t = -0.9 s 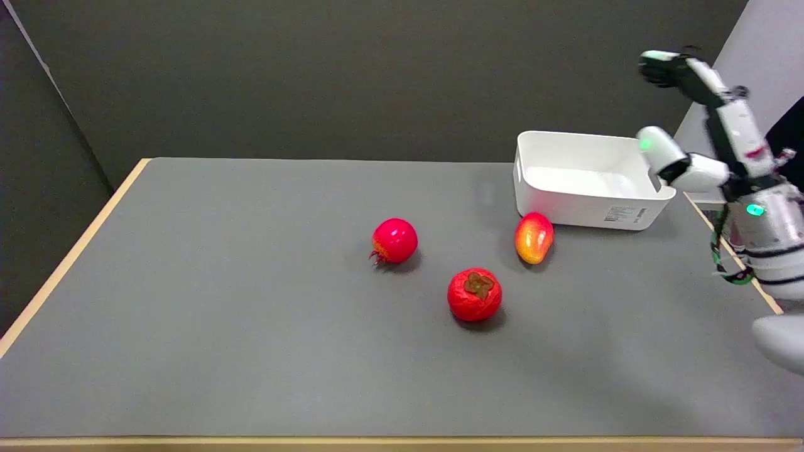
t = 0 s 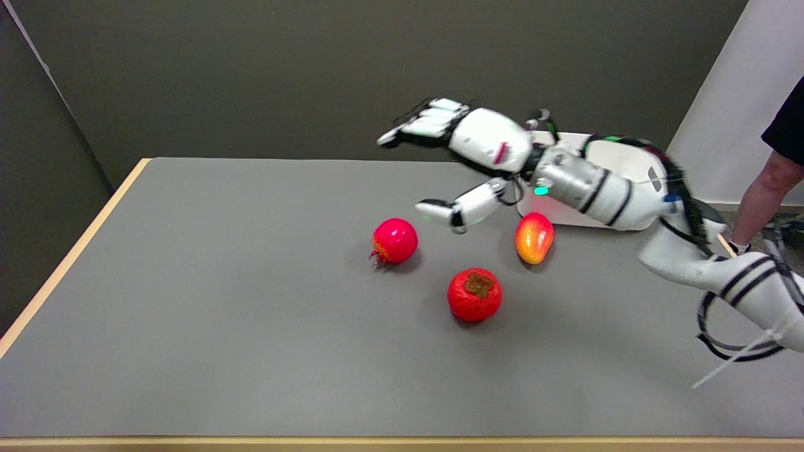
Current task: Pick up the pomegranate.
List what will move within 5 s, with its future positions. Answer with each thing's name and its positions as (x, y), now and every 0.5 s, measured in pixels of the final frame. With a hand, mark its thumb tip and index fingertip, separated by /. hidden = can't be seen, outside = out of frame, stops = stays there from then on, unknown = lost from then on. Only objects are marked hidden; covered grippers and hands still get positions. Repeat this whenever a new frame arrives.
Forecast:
white five-fingered robot hand: (417, 206)/(379, 142) (372, 233)/(335, 177) (352, 256)/(317, 206) (354, 268)/(320, 223) (363, 270)/(329, 229) (377, 264)/(343, 226) (388, 259)/(354, 223) (391, 261)/(356, 225) (393, 263)/(361, 231) (396, 275)/(372, 236) (398, 278)/(379, 236)

